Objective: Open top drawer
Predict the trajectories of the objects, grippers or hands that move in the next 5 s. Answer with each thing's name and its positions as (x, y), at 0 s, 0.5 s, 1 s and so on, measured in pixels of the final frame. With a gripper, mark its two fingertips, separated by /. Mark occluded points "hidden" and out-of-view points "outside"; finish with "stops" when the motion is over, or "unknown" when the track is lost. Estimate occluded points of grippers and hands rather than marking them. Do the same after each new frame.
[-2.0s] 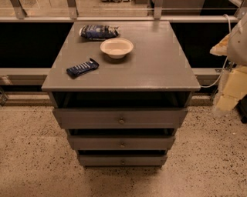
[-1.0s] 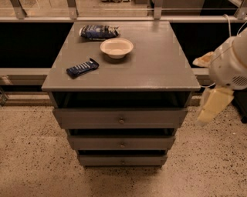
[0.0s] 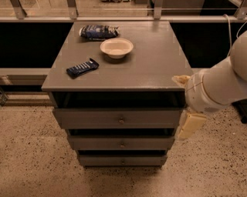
gray top drawer: (121, 100) (121, 100) (121, 100) (121, 100) (121, 100) (121, 100) (121, 100) (121, 100) (121, 102) (121, 107) (121, 117)
robot gripper with yellow fingers: (173, 78)/(178, 139) (170, 94)/(178, 154) (167, 102)/(175, 159) (162, 104)/(168, 154) (161, 105)/(166, 150) (159, 101)/(164, 143) (155, 97)/(161, 136) (153, 102)/(157, 132) (153, 106)/(155, 131) (154, 113)/(156, 135) (156, 126)/(158, 142)

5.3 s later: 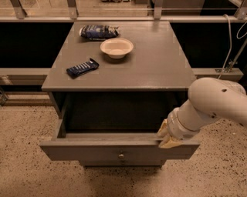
gray top drawer: (120, 123) (120, 123) (120, 123) (120, 123) (120, 123) (120, 124) (120, 129) (120, 135) (120, 141) stops
robot gripper with yellow fingers: (158, 135)/(160, 146) (155, 126)/(157, 137) (152, 122)/(153, 124) (151, 124)/(152, 126) (152, 131)/(153, 134) (152, 136)/(153, 138) (152, 142)/(154, 145) (153, 150)/(154, 153) (153, 160)/(155, 162) (156, 151)/(158, 154) (160, 142)/(162, 145)

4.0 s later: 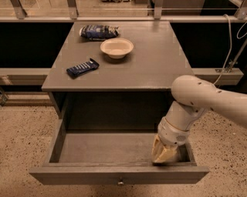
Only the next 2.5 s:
robot gripper with yellow fingers: (153, 160)/(155, 162) (156, 151)/(158, 154) (160, 142)/(162, 145) (162, 133)/(166, 142) (162, 124)/(170, 153) (162, 115)/(175, 163)

